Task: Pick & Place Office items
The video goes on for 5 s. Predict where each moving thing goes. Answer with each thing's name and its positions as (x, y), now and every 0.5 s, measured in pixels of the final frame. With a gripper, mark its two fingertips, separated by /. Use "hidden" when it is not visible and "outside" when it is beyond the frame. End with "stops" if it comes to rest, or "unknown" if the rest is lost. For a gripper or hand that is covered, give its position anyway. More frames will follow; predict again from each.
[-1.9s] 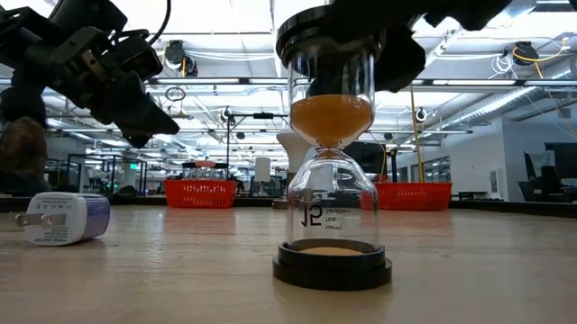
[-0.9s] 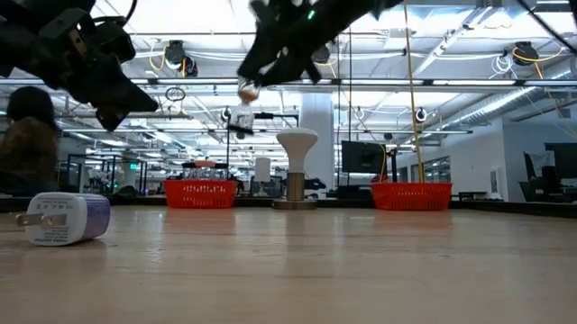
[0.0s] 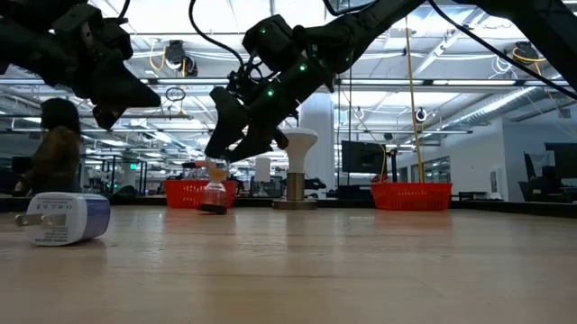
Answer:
hourglass with orange sand: (216, 183) (216, 182) (216, 182) (216, 182) (216, 182) (215, 182) (182, 146) (183, 158) (183, 172) (181, 180) (177, 182)
robot's left gripper: (160, 101)/(159, 99) (168, 90)/(168, 90) (200, 100)/(214, 88) (206, 137)/(238, 126) (206, 162)/(232, 159) (210, 163)/(227, 161) (178, 128)/(195, 125) (177, 134)/(194, 132) (177, 153)/(194, 153) (182, 162)/(201, 160) (167, 155)/(189, 154)
robot's right gripper: (212, 151)/(231, 159) (245, 76)/(263, 93) (321, 75)/(323, 79) (347, 60)/(347, 62) stops

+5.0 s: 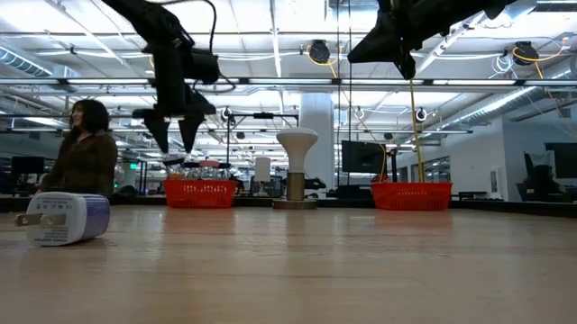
robot's left gripper: (167, 155)/(189, 154) (178, 98)/(187, 95) (184, 69)/(184, 69) (98, 62)/(99, 61) outside outside outside outside outside outside outside
robot's right gripper: (350, 58)/(350, 59) (348, 56)/(349, 56) (344, 56)/(344, 57) (345, 59)/(345, 59) (345, 56)/(345, 56) (345, 56)/(345, 56) (345, 56)/(345, 56) (345, 56)/(345, 56) (345, 56)/(345, 56) (345, 56)/(345, 56) (348, 42)/(348, 43)

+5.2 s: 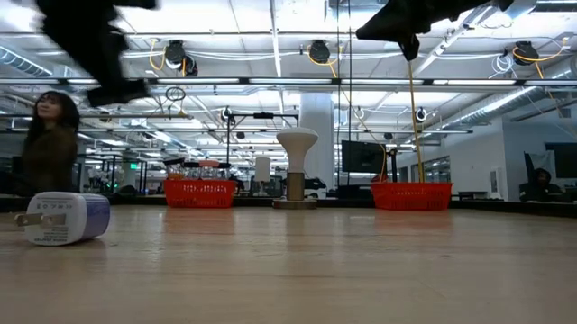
flat black rectangular item: (119, 93) (266, 142) (287, 168) (308, 194) (325, 214) (325, 214) (325, 214) (326, 214) (331, 213) (335, 212) hidden
robot's left gripper: (118, 103)/(109, 99) (266, 145)/(269, 144) (328, 190)/(330, 193) (323, 208)/(322, 216) (275, 128)/(275, 127) (228, 87)/(228, 87) (208, 86)/(208, 85) stops
robot's right gripper: (356, 36)/(356, 36) (373, 28)/(373, 28) (375, 30)/(375, 31) (375, 30)/(375, 31) (369, 44)/(369, 44) (342, 79)/(342, 79) (319, 114)/(320, 117) (328, 178)/(330, 185) (324, 209)/(326, 210) (342, 208)/(346, 209) (421, 90)/(426, 105)

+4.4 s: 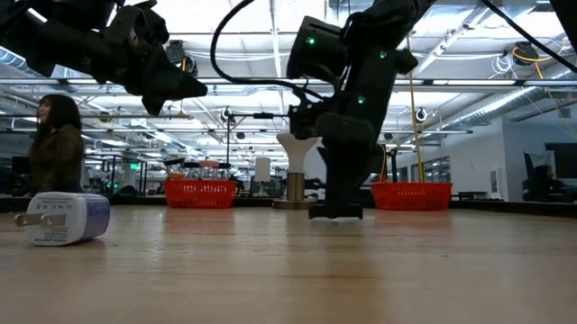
white and purple USB charger: (66, 219) (66, 219) (66, 219) (66, 219) (66, 219) (66, 219) (66, 219) (66, 219) (66, 219) (68, 218) (80, 217)
robot's left gripper: (207, 89)/(207, 89) (207, 90)/(207, 89) (208, 90)/(207, 88) (208, 92)/(208, 90) (208, 92)/(208, 90) (208, 92)/(208, 90) (208, 92)/(208, 89) (205, 83)/(205, 80) (188, 109)/(188, 109) (147, 141)/(152, 139) (51, 186)/(112, 168)
robot's right gripper: (334, 215)/(338, 216) (390, 110)/(395, 123) outside outside outside outside outside (567, 108)/(566, 110) (450, 154)/(450, 154) (434, 145)/(434, 145) (434, 145)/(434, 145)

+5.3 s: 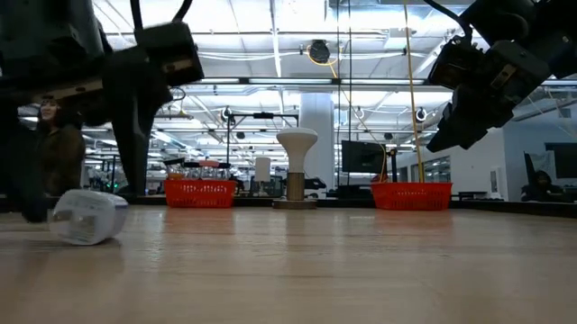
white and purple USB charger: (87, 217) (80, 183) (121, 169) (236, 187) (326, 201) (327, 202) (333, 205) hidden (318, 204) stops
robot's left gripper: (35, 223)/(132, 193) (13, 244)/(79, 227) (116, 150)/(145, 137) (268, 201)/(281, 193) (317, 214)/(326, 211) (295, 212)/(305, 211) (316, 205)/(334, 208) (305, 214)/(320, 215) (301, 203)/(311, 201) (301, 198)/(320, 195) (298, 205)/(317, 202)
robot's right gripper: (433, 144)/(433, 144) (424, 139)/(424, 139) (423, 139)/(423, 139) (418, 138)/(418, 138) (411, 132)/(411, 132) (408, 131)/(408, 131) (406, 127)/(406, 127) stops

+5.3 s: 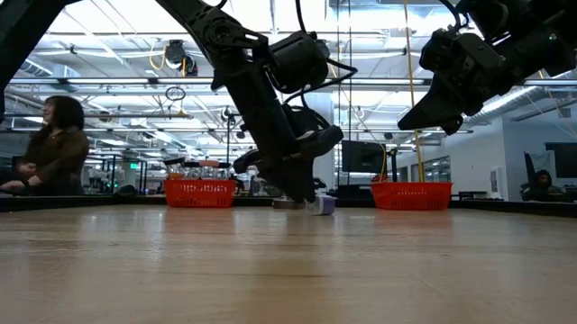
white and purple USB charger: (320, 204) (322, 204) (309, 176) (241, 183) (173, 190) (161, 201) (156, 204) (155, 204) (155, 205) (222, 170) (346, 168)
robot's left gripper: (304, 202)/(314, 201) (309, 204)/(311, 204) (301, 175)/(301, 175) (252, 172)/(252, 172) (151, 169)/(151, 169) (151, 177)/(149, 177) (167, 149)/(163, 149) (155, 180)/(145, 180) (160, 202)/(151, 206) (216, 174)/(220, 170) (336, 170)/(348, 158)
robot's right gripper: (402, 124)/(402, 124) (402, 124)/(402, 124) (402, 123)/(402, 123) (399, 119)/(399, 120) (398, 117)/(398, 117) (398, 116)/(398, 116) (398, 116)/(398, 116) (396, 116)/(396, 116) (388, 108)/(388, 108) (388, 107)/(388, 107) (387, 101)/(387, 101)

